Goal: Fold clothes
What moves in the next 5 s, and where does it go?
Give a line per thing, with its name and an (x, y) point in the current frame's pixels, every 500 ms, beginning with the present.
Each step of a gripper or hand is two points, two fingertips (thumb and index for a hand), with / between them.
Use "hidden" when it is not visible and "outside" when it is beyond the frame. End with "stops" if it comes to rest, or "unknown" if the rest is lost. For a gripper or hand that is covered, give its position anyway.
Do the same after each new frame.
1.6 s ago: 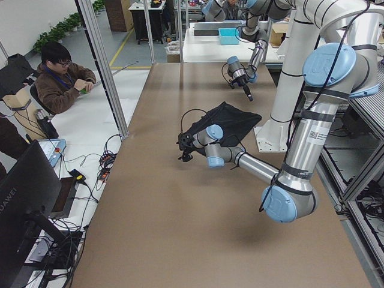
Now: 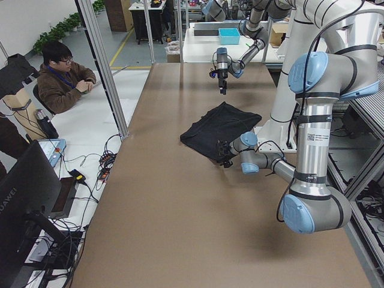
black garment: (221, 130) (221, 130) (221, 130) (221, 130) (219, 129) (212, 130) (204, 133) (197, 135) stops
left gripper: (217, 163)/(221, 166) (217, 162)/(221, 164) (218, 160)/(220, 162) (218, 159)/(220, 160) (210, 157)/(212, 158) (193, 156)/(195, 157) (175, 152)/(177, 153) (157, 147)/(159, 148) (154, 147)/(157, 148) (154, 148)/(158, 150) (154, 149)/(158, 151)
right gripper: (221, 94)/(225, 95) (221, 94)/(225, 95) (221, 94)/(225, 95) (221, 94)/(225, 95) (221, 94)/(225, 95) (221, 94)/(225, 95) (221, 94)/(224, 95) (220, 95)/(223, 96) (211, 98)/(215, 100) (202, 102)/(204, 104) (192, 107)/(194, 108)
hand on the left: (88, 83)/(91, 85) (90, 86)/(93, 88) (91, 89)/(95, 92) stops
hand on the right: (88, 84)/(89, 89) (79, 77)/(78, 82) (69, 70)/(66, 74) (60, 63)/(54, 66) (60, 59)/(52, 59) (62, 62)/(54, 62) (62, 63)/(53, 64) (61, 64)/(52, 64) (61, 64)/(53, 65) (62, 65)/(55, 67) (62, 66)/(56, 68)

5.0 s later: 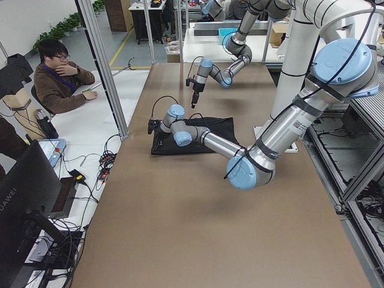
right gripper: (191, 107)/(194, 109) (181, 113)/(184, 115) (171, 119)/(174, 121) (165, 123)/(168, 125) (164, 123)/(167, 125) (164, 123)/(167, 124) (164, 122)/(166, 123) (164, 121)/(166, 122) (165, 119)/(166, 120) (166, 117)/(168, 118) (168, 116)/(170, 117)
hand on the right: (62, 66)/(56, 68) (64, 65)/(60, 65) (67, 63)/(63, 61) stops

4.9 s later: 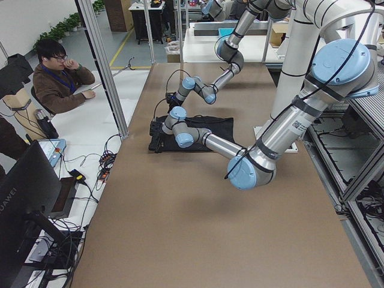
right gripper: (167, 116)/(169, 116) (174, 116)/(176, 117) (181, 116)/(184, 118) (185, 115)/(188, 117) (188, 114)/(191, 115) (191, 113)/(194, 114) (194, 117)/(197, 118) (197, 120)/(200, 121) stops

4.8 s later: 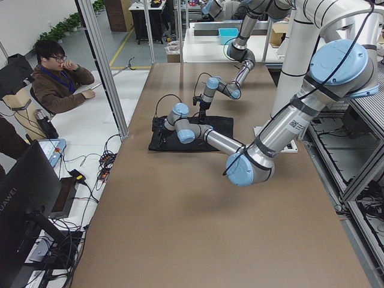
left gripper: (157, 147)/(159, 148) (157, 147)/(159, 148) (157, 147)/(159, 148) (157, 147)/(159, 148) (157, 147)/(159, 148) (157, 148)/(159, 148) (157, 149)/(158, 149) (156, 150)/(158, 151) (158, 150)/(160, 151) (158, 150)/(160, 151) (170, 151)/(172, 151)
right gripper: (199, 122)/(202, 123) (201, 118)/(203, 119) (202, 113)/(204, 114) (207, 113)/(209, 114) (212, 115)/(215, 116) (218, 118)/(220, 119) (223, 120)/(225, 121) (228, 123)/(230, 123) (228, 124)/(230, 125) stops

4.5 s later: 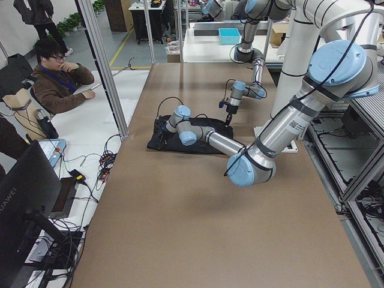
left gripper: (158, 150)/(160, 151) (171, 151)/(174, 151) (184, 151)/(187, 152) (197, 152)/(201, 153) (215, 155)/(219, 157) (227, 157)/(231, 159) (231, 157)/(233, 158) (232, 153)/(234, 154) (232, 147)/(234, 148) (232, 141)/(234, 142) (230, 137)/(232, 139)
right gripper: (226, 127)/(227, 127) (226, 125)/(228, 126) (226, 124)/(228, 124) (226, 123)/(228, 123) (224, 123)/(225, 124) (222, 124)/(223, 124) (221, 124)/(223, 124) (222, 122)/(224, 122) (225, 119)/(226, 120) (227, 117)/(228, 118) (224, 115)/(226, 115)

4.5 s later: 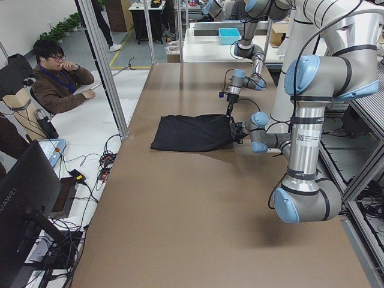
left gripper: (232, 140)/(234, 142) (229, 137)/(231, 138) (227, 134)/(229, 135) (224, 131)/(226, 132) (213, 131)/(215, 132) (201, 132)/(203, 134) (190, 134)/(191, 135) (184, 135)/(186, 136) (180, 136)/(183, 137) (175, 138)/(179, 140) (164, 148)/(169, 149)
right gripper: (227, 117)/(229, 118) (224, 115)/(226, 115) (221, 112)/(223, 113) (219, 110)/(220, 111) (211, 111)/(213, 112) (202, 113)/(204, 114) (194, 115)/(196, 115) (193, 115)/(195, 116) (194, 114)/(196, 115) (193, 112)/(196, 113) (188, 102)/(190, 103)
hand on the left: (92, 91)/(95, 93) (91, 90)/(95, 93) (91, 90)/(95, 93) (91, 90)/(94, 92) (89, 89)/(93, 91) (88, 87)/(91, 90) stops
hand on the right: (65, 65)/(62, 63) (64, 64)/(62, 62) (63, 63)/(61, 61) (62, 62)/(60, 60) (69, 65)/(68, 65) (77, 69)/(77, 72) (85, 74)/(86, 78) (87, 76)/(89, 82) (88, 79)/(90, 84) stops

